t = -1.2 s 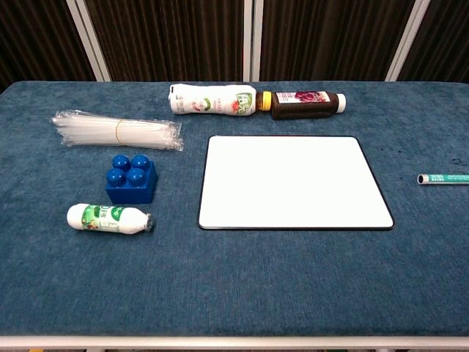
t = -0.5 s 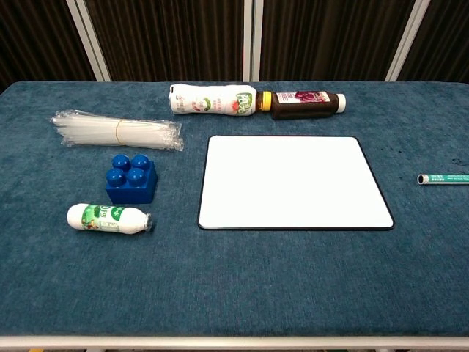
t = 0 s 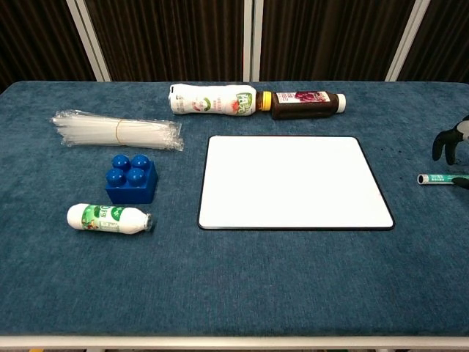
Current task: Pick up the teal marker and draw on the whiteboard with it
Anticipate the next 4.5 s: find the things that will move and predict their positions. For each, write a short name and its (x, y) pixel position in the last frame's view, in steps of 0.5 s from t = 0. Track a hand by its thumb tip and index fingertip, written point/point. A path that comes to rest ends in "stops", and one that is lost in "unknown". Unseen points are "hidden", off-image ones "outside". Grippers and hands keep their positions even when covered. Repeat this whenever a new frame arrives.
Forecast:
teal marker: (449, 179) (449, 179) (426, 168) (314, 143) (255, 144) (255, 152) (255, 157) (263, 156) (315, 136) (346, 140)
right robot hand: (453, 180)/(435, 158) (439, 185)/(430, 173) (417, 172)/(409, 161) (309, 138)/(306, 126) (251, 134)/(250, 123) (251, 143)/(251, 131) (250, 148)/(250, 136) (258, 148)/(257, 136) (311, 128)/(310, 115) (341, 138)/(336, 125)

